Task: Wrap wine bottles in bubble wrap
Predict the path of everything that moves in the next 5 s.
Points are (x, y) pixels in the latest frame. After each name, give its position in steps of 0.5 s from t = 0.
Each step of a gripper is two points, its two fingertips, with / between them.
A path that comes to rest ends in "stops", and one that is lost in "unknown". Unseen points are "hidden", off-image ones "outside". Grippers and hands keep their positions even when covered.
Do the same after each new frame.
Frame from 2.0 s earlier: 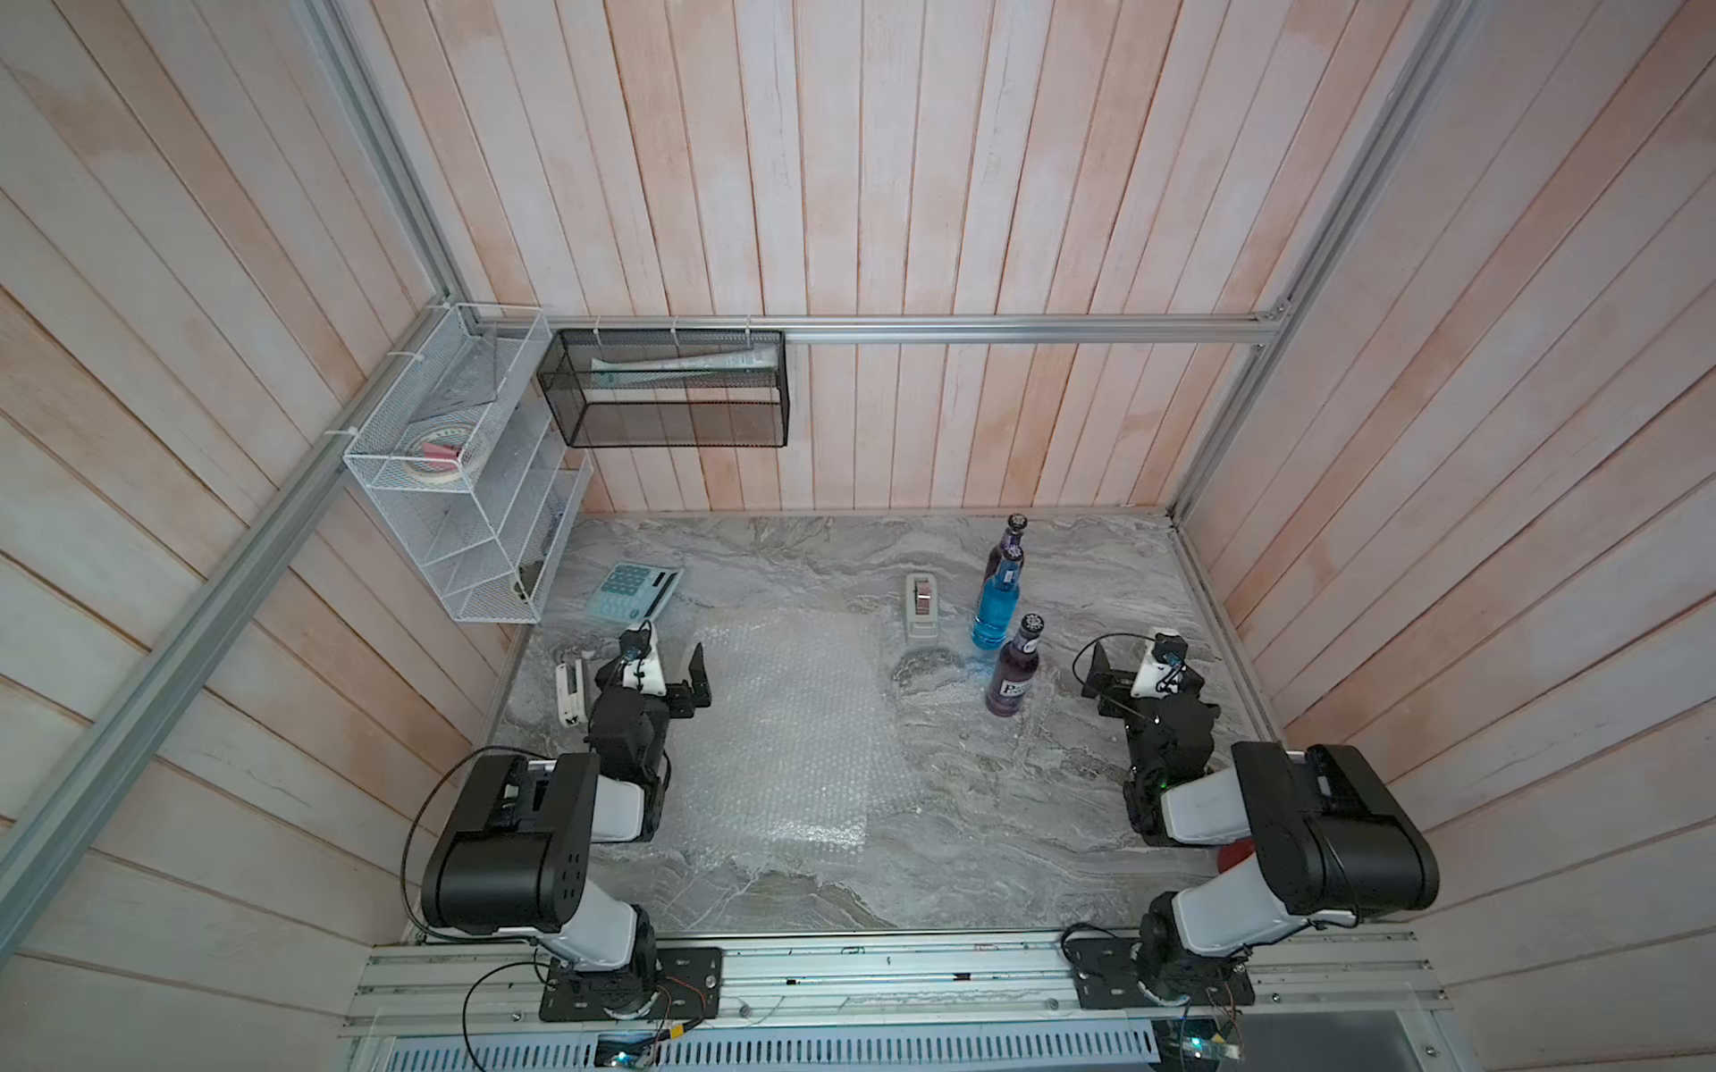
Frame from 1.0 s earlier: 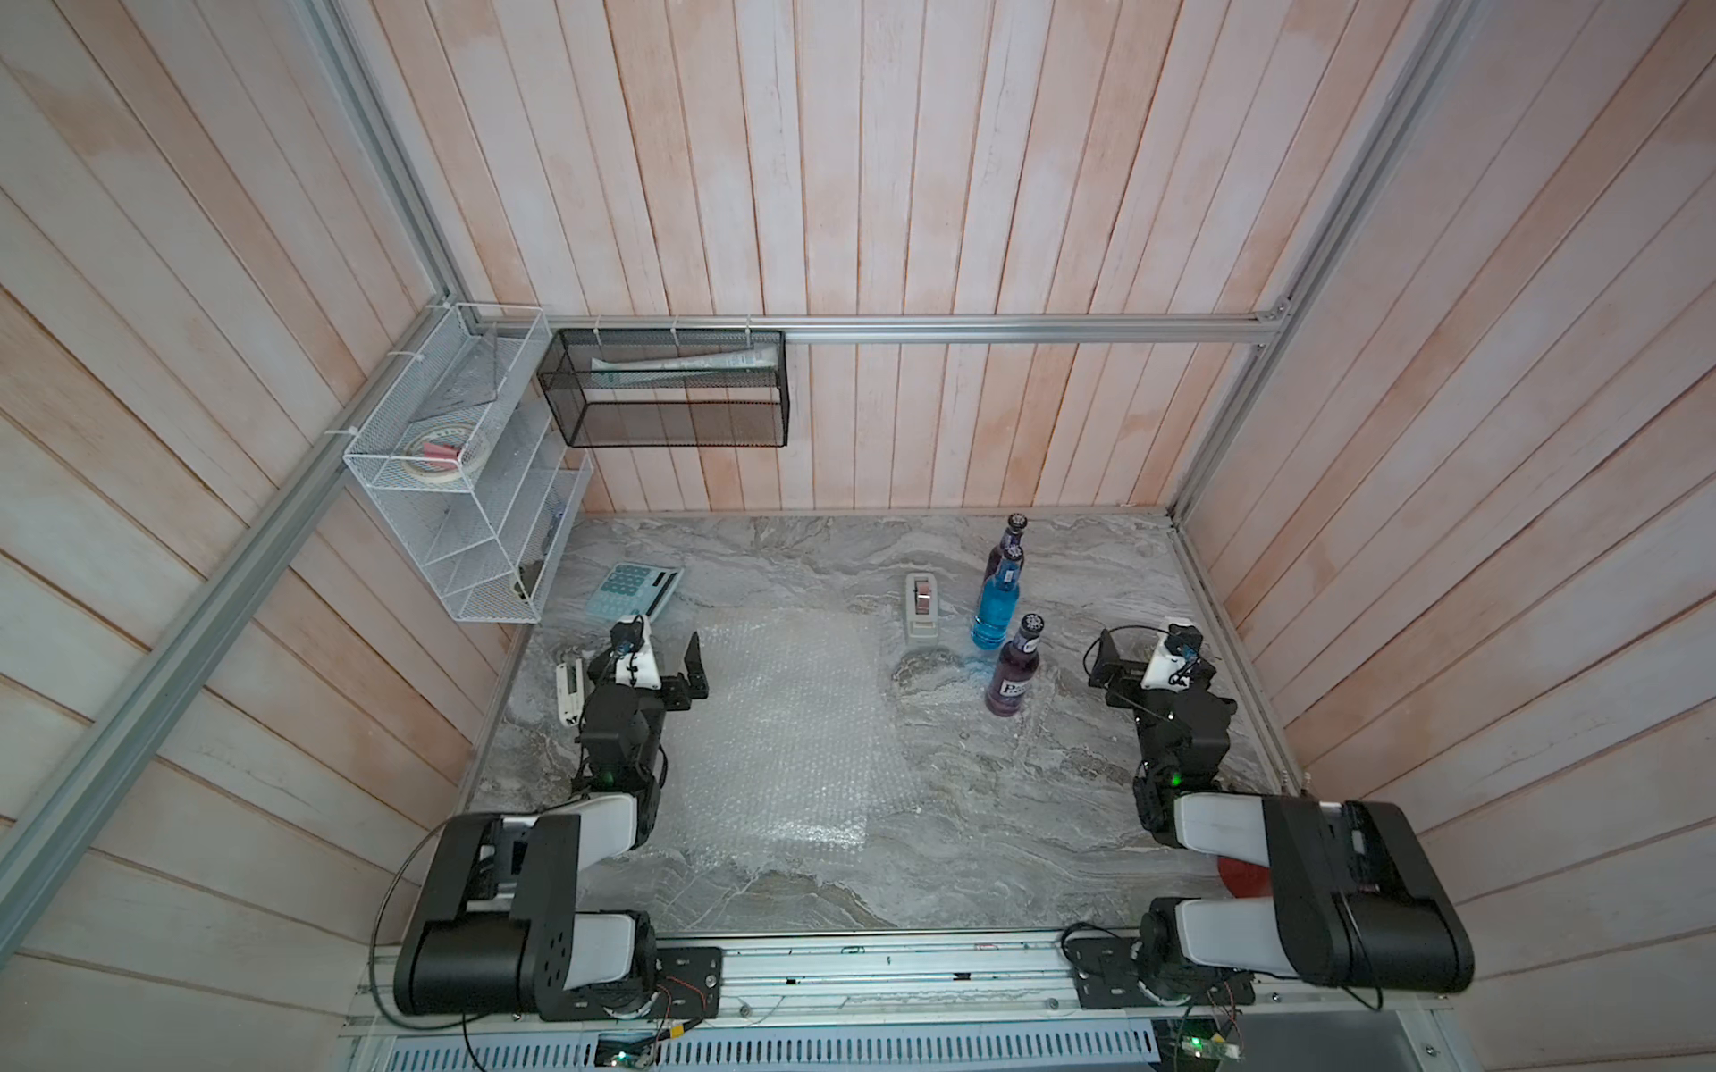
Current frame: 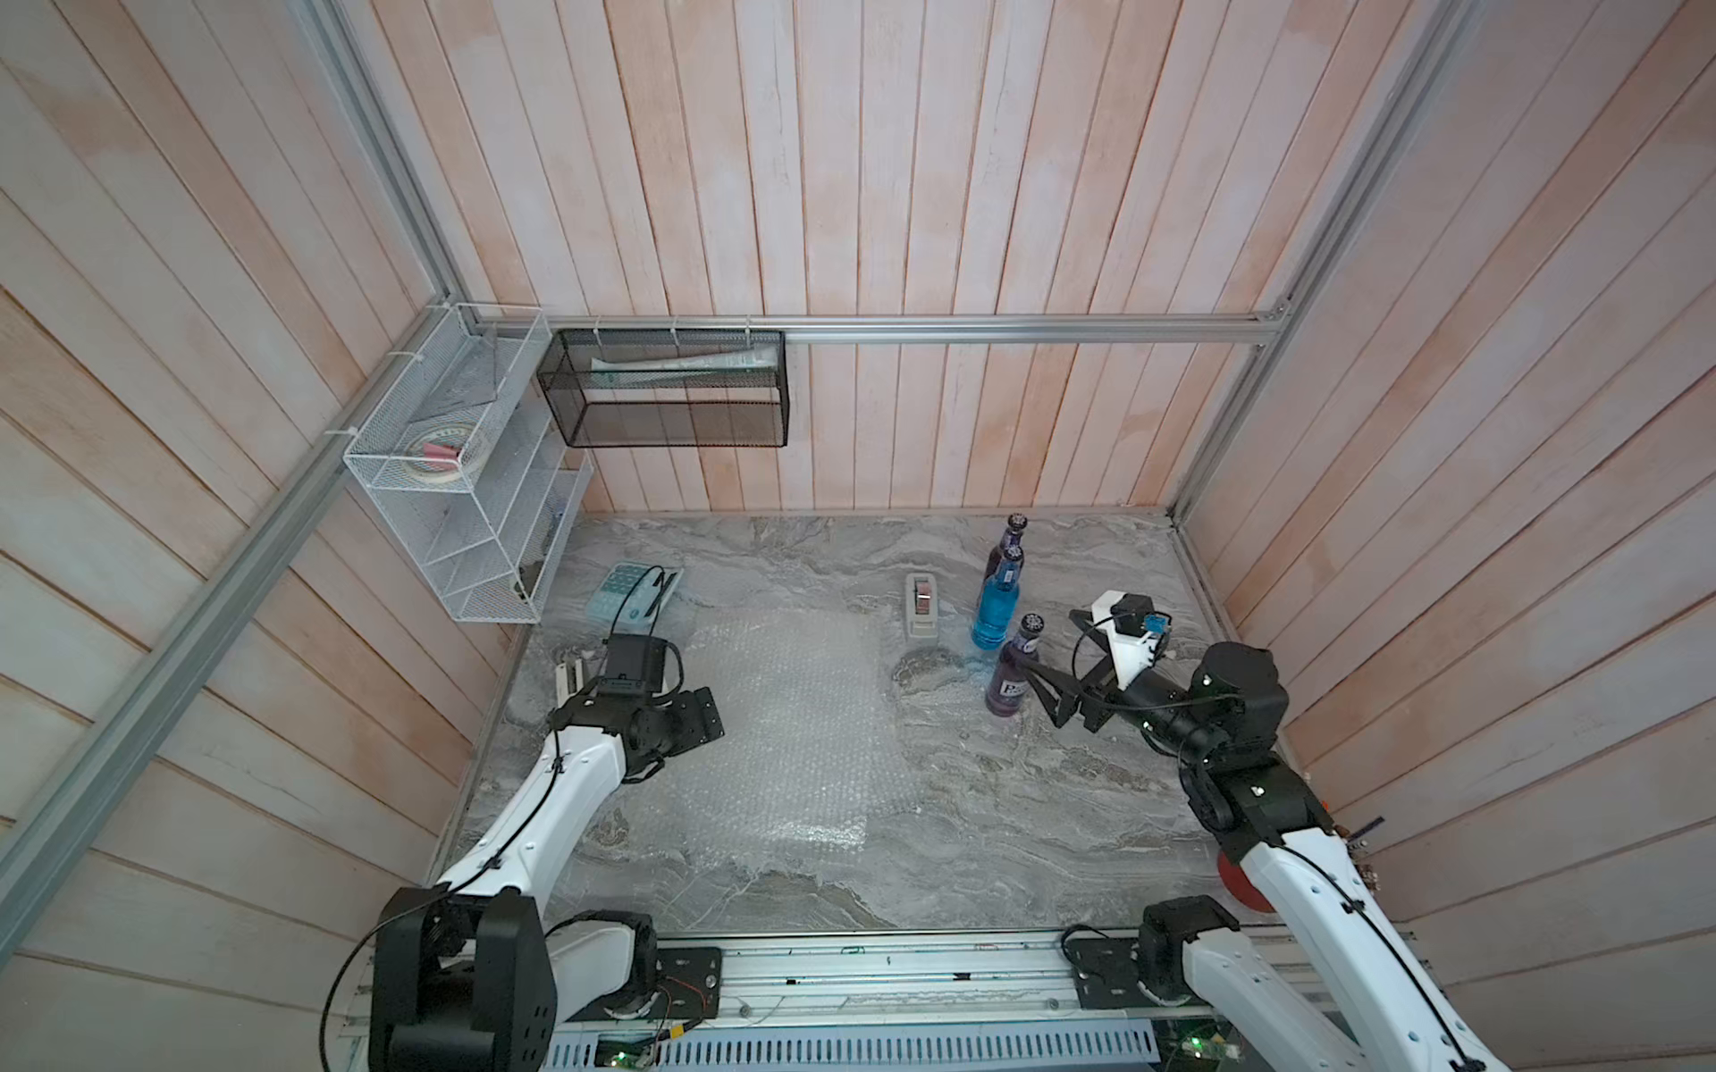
purple bottle: (1013, 670) (1013, 670) (1013, 670) (1013, 670) (1013, 668) (1005, 665) (923, 667) (865, 697) (823, 702) (795, 705) (777, 713)
robot's left gripper: (657, 745)/(714, 721) (656, 711)/(693, 697) (679, 718)/(700, 709) (692, 745)/(716, 733) (685, 741)/(715, 719) (682, 728)/(722, 694) (673, 723)/(714, 685) (671, 719)/(711, 681) (668, 720)/(709, 682) (618, 720)/(658, 676) (621, 718)/(660, 677)
robot's right gripper: (1020, 659)/(1070, 616) (1001, 653)/(1055, 608) (1032, 624)/(1093, 592) (1019, 632)/(1066, 606) (1015, 622)/(1041, 605) (1013, 624)/(1027, 613) (902, 619)/(913, 602) (839, 658)/(847, 641) (775, 666)/(783, 648) (715, 669)/(722, 651) (677, 696)/(681, 678)

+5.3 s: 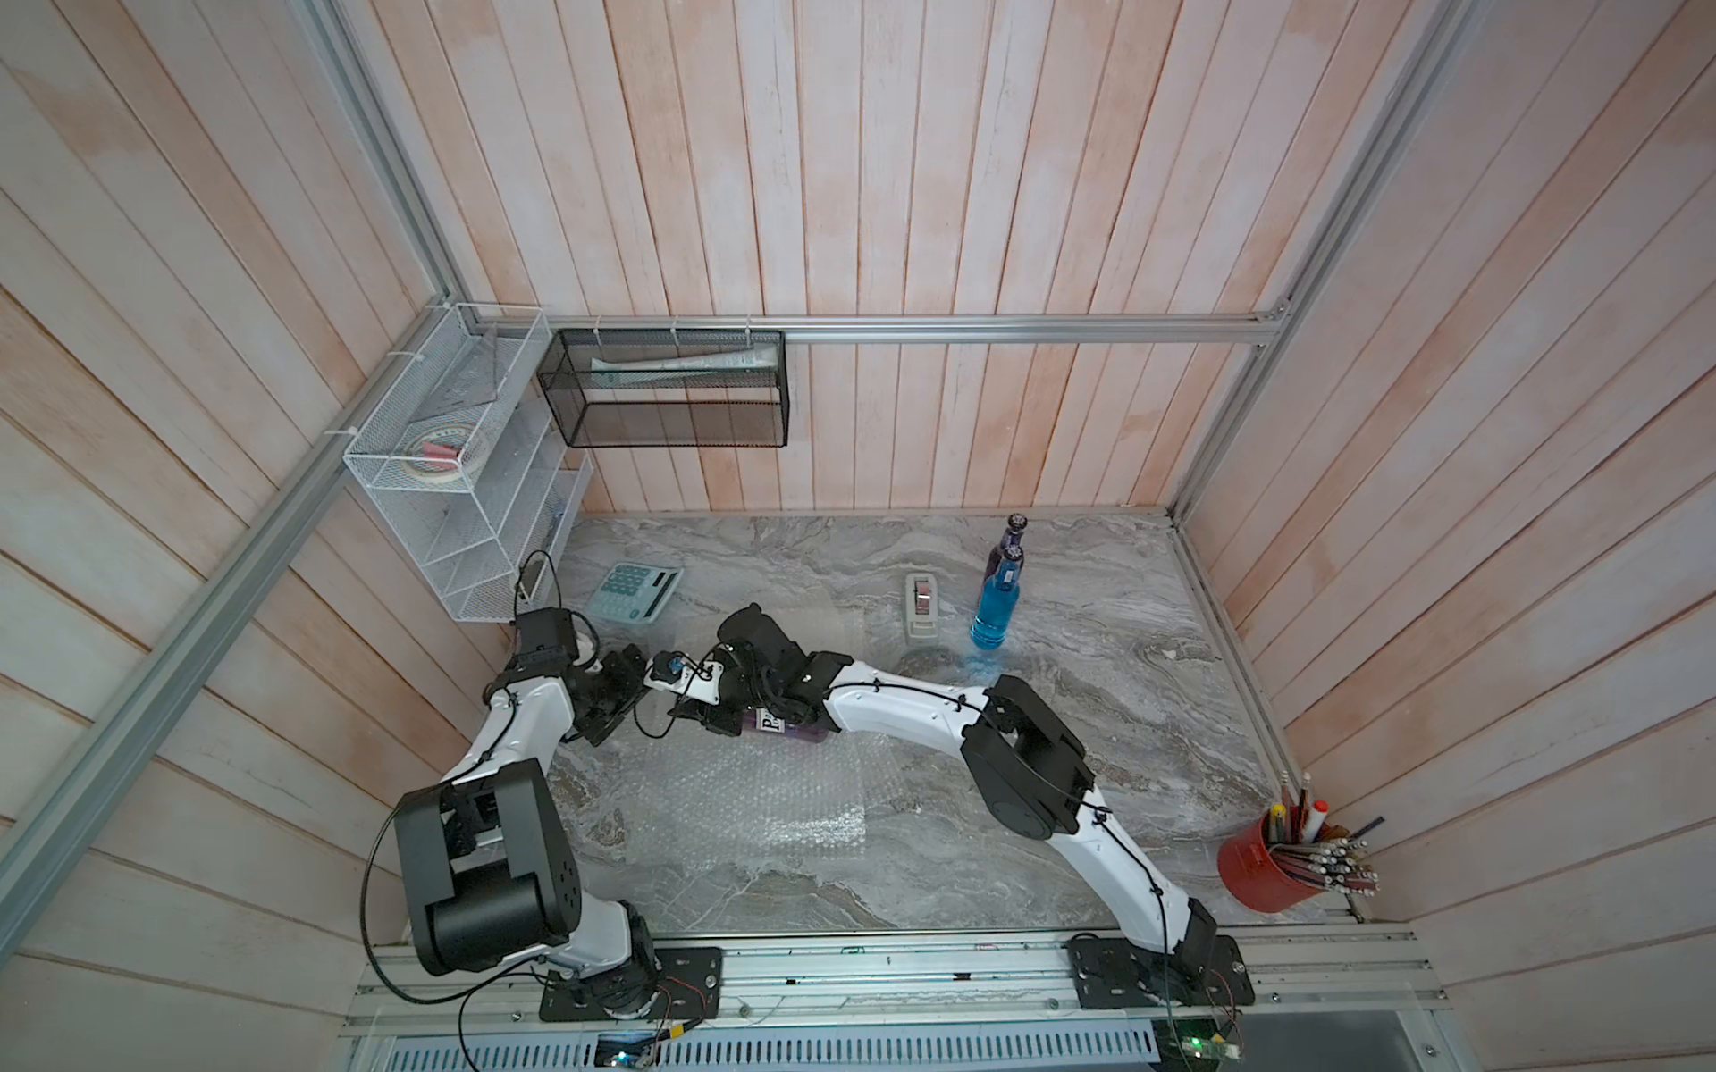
clear bubble wrap sheet: (764, 724) (764, 724) (764, 724) (764, 724) (764, 724) (764, 717) (765, 706) (766, 693) stops
robot's left gripper: (622, 714)/(661, 673) (629, 711)/(666, 670) (649, 745)/(688, 699) (672, 796)/(712, 745) (672, 808)/(712, 756) (664, 800)/(707, 750) (643, 750)/(690, 700) (649, 753)/(690, 712) (668, 722)/(704, 691) (660, 714)/(700, 687) (638, 710)/(684, 679)
robot's right gripper: (668, 714)/(671, 695) (670, 730)/(673, 699) (776, 796)/(777, 757) (809, 853)/(806, 815) (813, 868)/(808, 830) (809, 822)/(809, 821) (793, 702)/(793, 701) (808, 675)/(808, 675) (805, 683)/(811, 671) (773, 673)/(783, 639) (765, 725)/(770, 683)

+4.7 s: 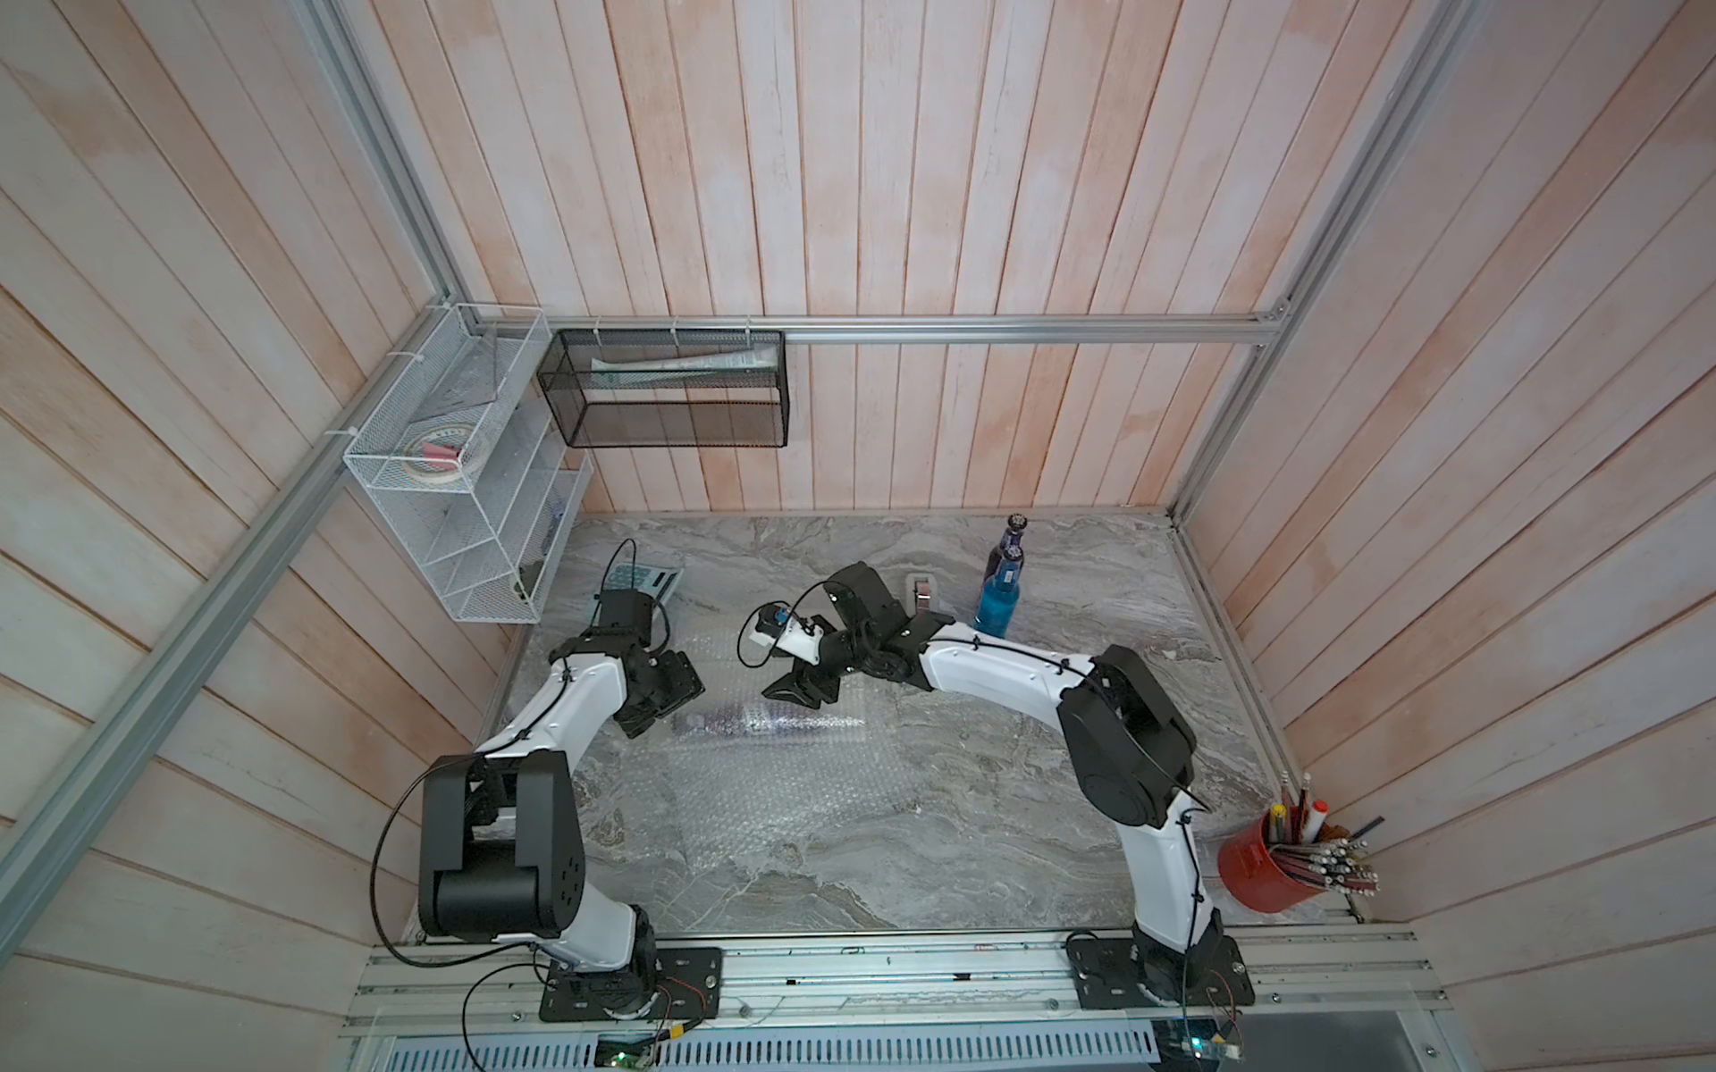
purple bottle: (761, 718) (759, 724) (756, 748) (753, 766) (753, 764) (755, 768) (756, 773) (763, 775) (775, 775) (786, 775) (793, 777)
clear bubble wrap sheet: (767, 686) (764, 691) (761, 713) (761, 729) (761, 729) (764, 732) (766, 736) (773, 737) (783, 737) (792, 737) (798, 739)
robot's left gripper: (652, 716)/(693, 689) (637, 712)/(686, 679) (637, 718)/(689, 683) (640, 736)/(692, 700) (640, 757)/(692, 721) (645, 756)/(695, 720) (659, 719)/(707, 697) (688, 683)/(732, 687) (733, 723)/(761, 765) (782, 782)/(786, 846) (801, 748)/(804, 810)
robot's right gripper: (763, 696)/(771, 658) (766, 737)/(769, 694) (768, 775)/(768, 729) (764, 791)/(762, 741) (767, 791)/(767, 742) (764, 792)/(765, 746) (767, 786)/(768, 754) (805, 783)/(804, 755) (837, 797)/(835, 771) stops

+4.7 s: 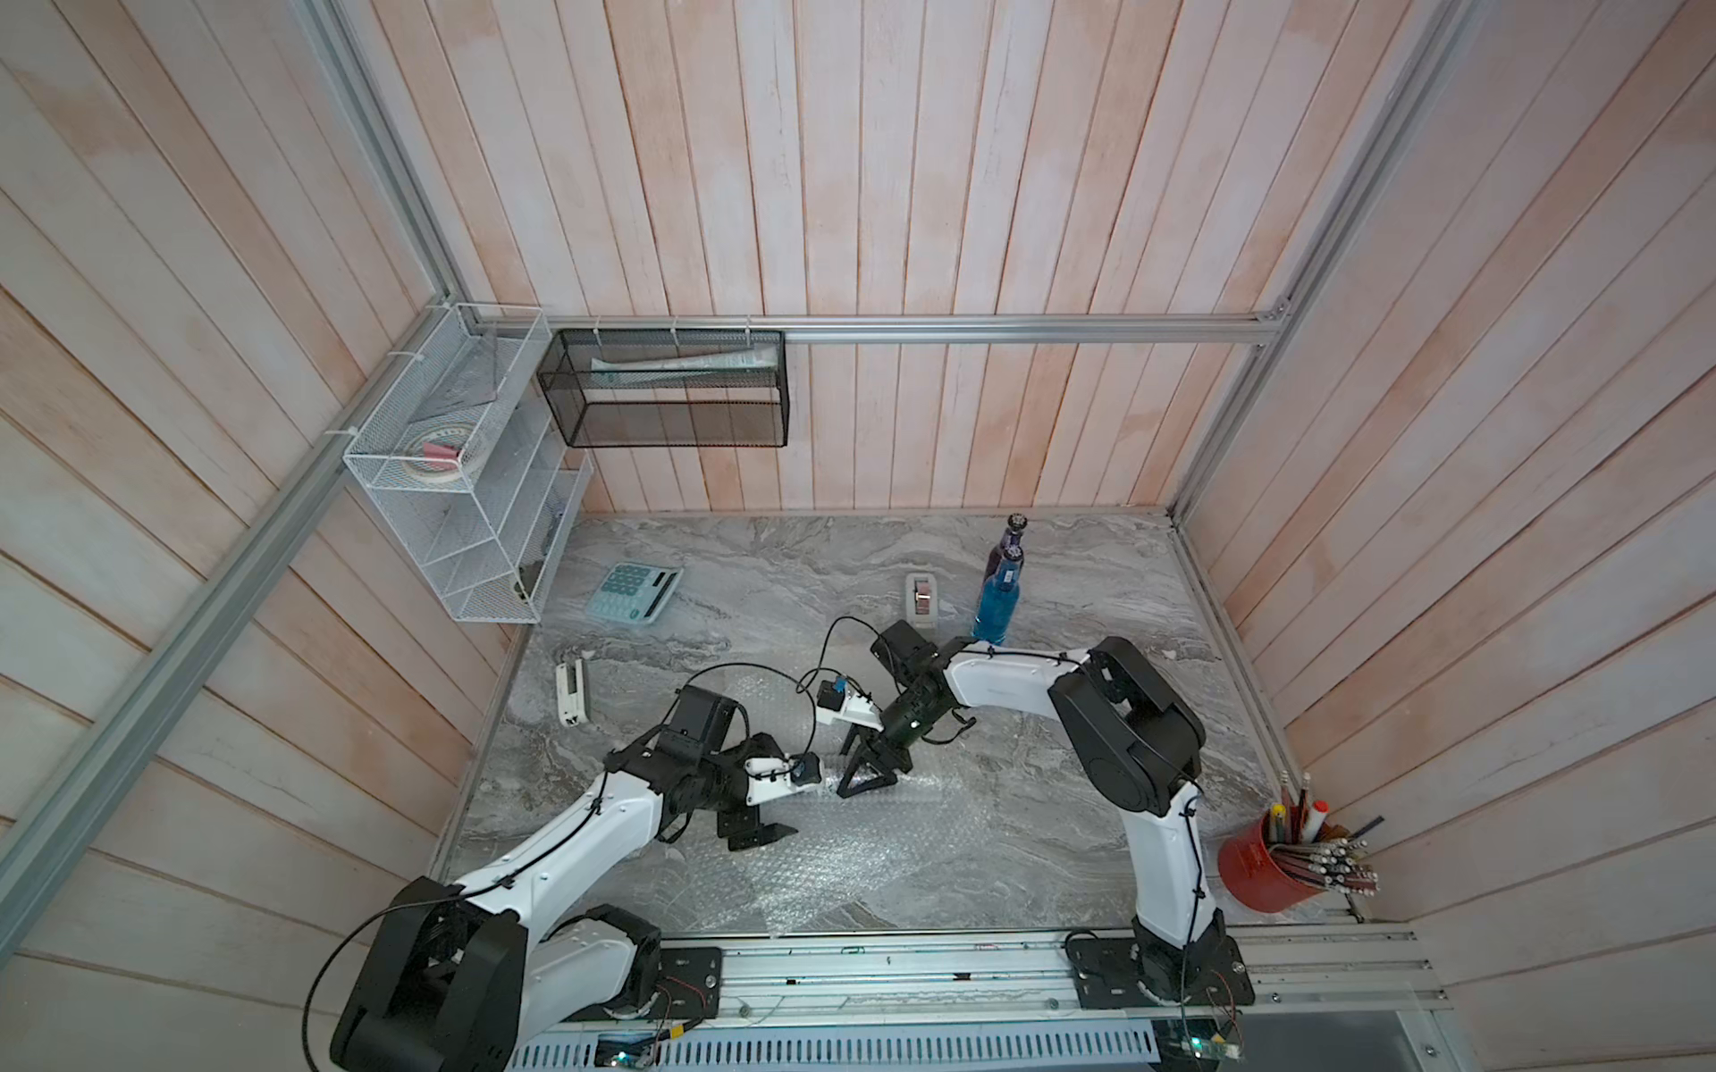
robot's left gripper: (790, 767)/(794, 830) (802, 738)/(806, 800) (813, 760)/(812, 813) (806, 764)/(807, 803) (799, 763)/(803, 796) (800, 767)/(807, 794) (801, 767)/(807, 794) (803, 754)/(811, 788) (785, 728)/(802, 791) (770, 762)/(778, 834) (792, 733)/(791, 801)
robot's right gripper: (840, 795)/(838, 773) (840, 796)/(837, 775) (839, 799)/(836, 778) (839, 804)/(836, 773) (885, 793)/(891, 730) (859, 780)/(865, 716) (840, 784)/(840, 737) (839, 781)/(836, 743) (840, 785)/(839, 748) (828, 773)/(828, 744) (828, 772)/(828, 747)

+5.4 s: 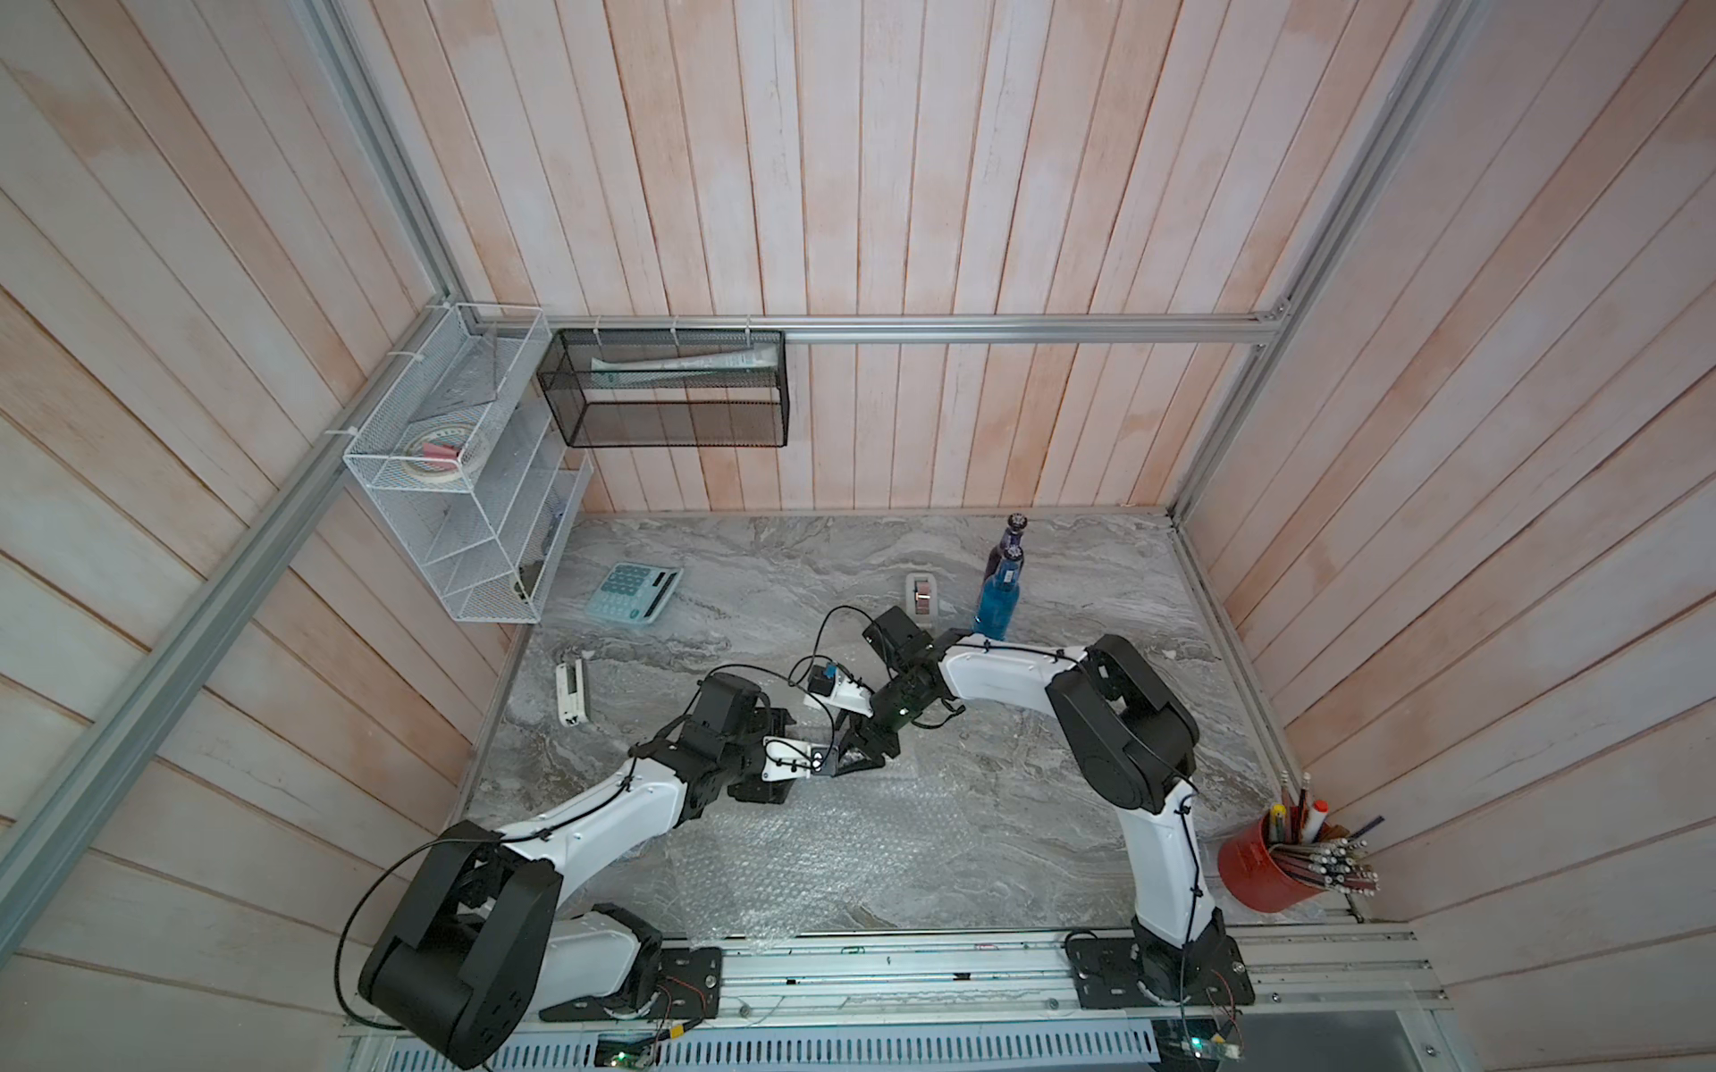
robot's left gripper: (793, 724)/(791, 776) (792, 734)/(788, 771) (788, 755)/(787, 792) (794, 764)/(799, 794) (795, 769)/(801, 797) (794, 760)/(800, 794) (795, 720)/(806, 784) (776, 743)/(787, 815) (801, 742)/(798, 803) (802, 738)/(798, 776) (796, 732)/(795, 768)
robot's right gripper: (829, 773)/(828, 749) (832, 776)/(831, 754) (852, 775)/(852, 730) (862, 804)/(865, 736) (849, 792)/(850, 736) (841, 780)/(837, 742) (846, 794)/(846, 757) (841, 781)/(843, 754) (840, 771)/(842, 752) (840, 769)/(842, 751) (850, 760)/(854, 725)

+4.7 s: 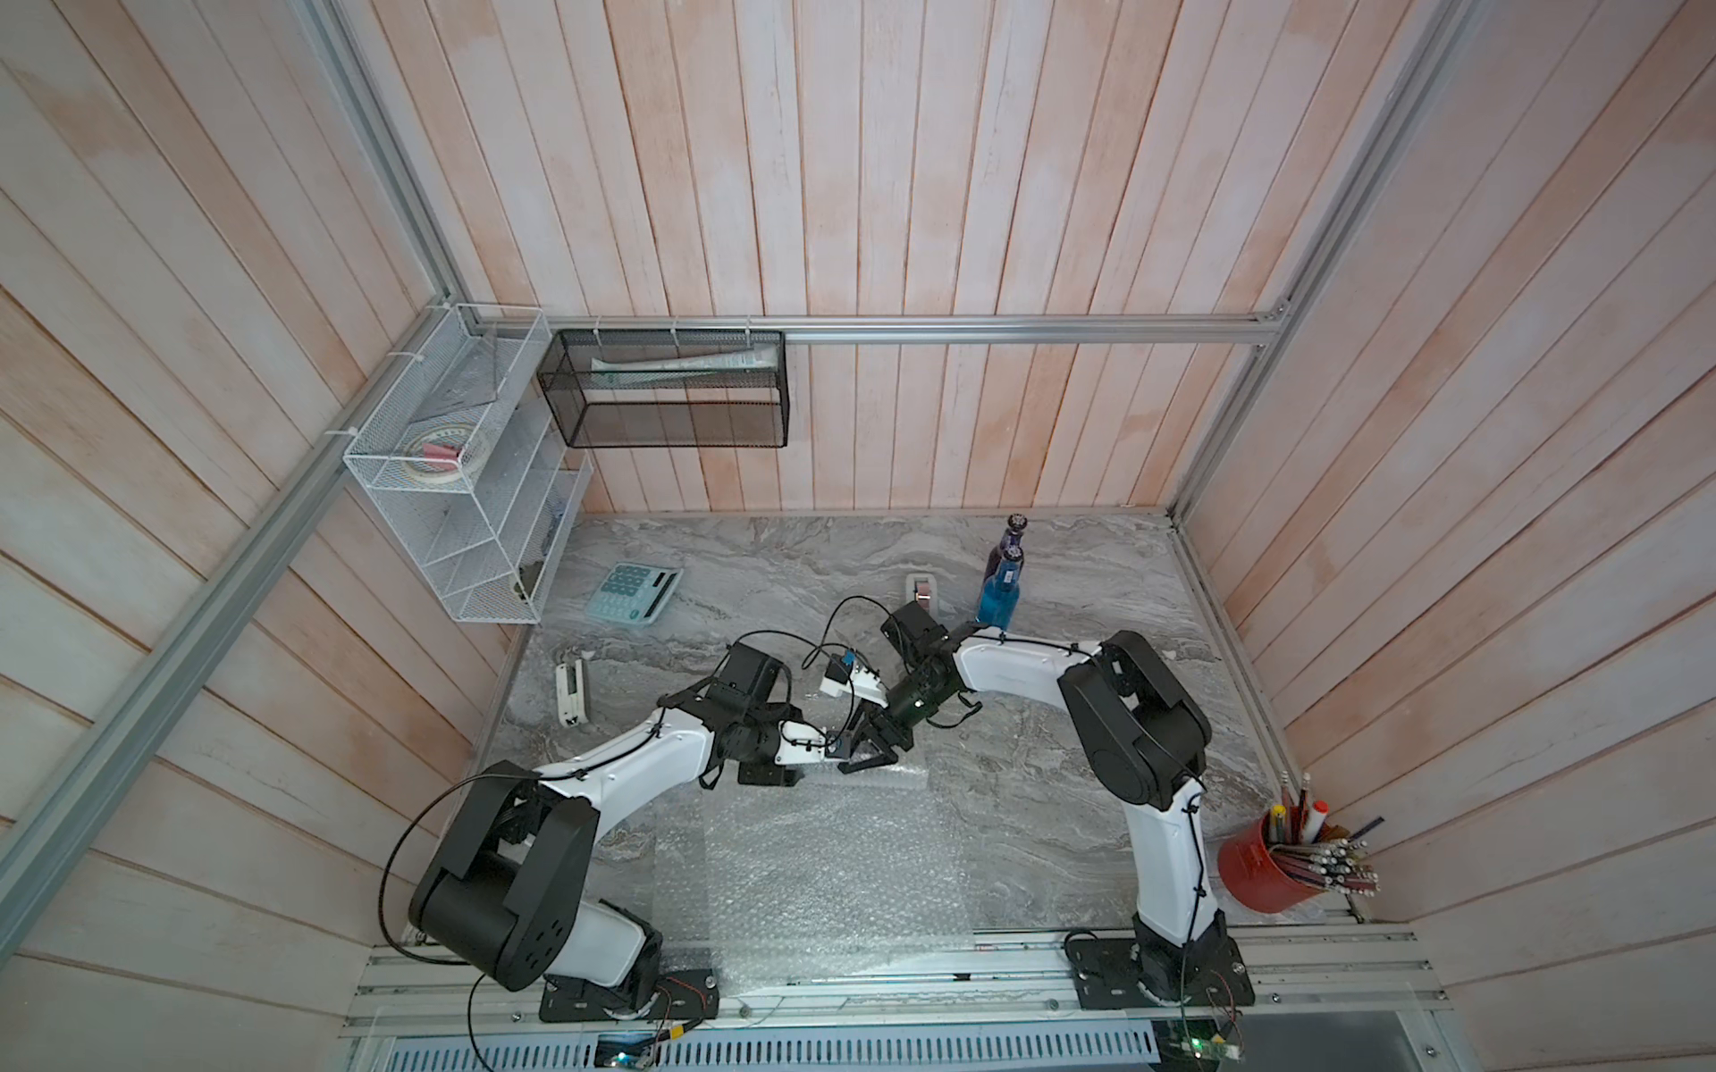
robot's left gripper: (801, 735)/(798, 772) (797, 729)/(797, 763) (799, 729)/(802, 758) (802, 713)/(808, 756) (791, 661)/(816, 714) (772, 653)/(820, 655) (803, 662)/(846, 649) (804, 660)/(847, 646) (803, 662)/(846, 649) stops
robot's right gripper: (840, 769)/(843, 746) (870, 758)/(877, 713) (856, 753)/(862, 703) (853, 759)/(858, 714) (853, 746)/(863, 698) (899, 644)/(937, 627) (907, 609)/(950, 611) (899, 588)/(940, 593) (904, 599)/(935, 602) (911, 632)/(943, 633) (910, 645)/(952, 647)

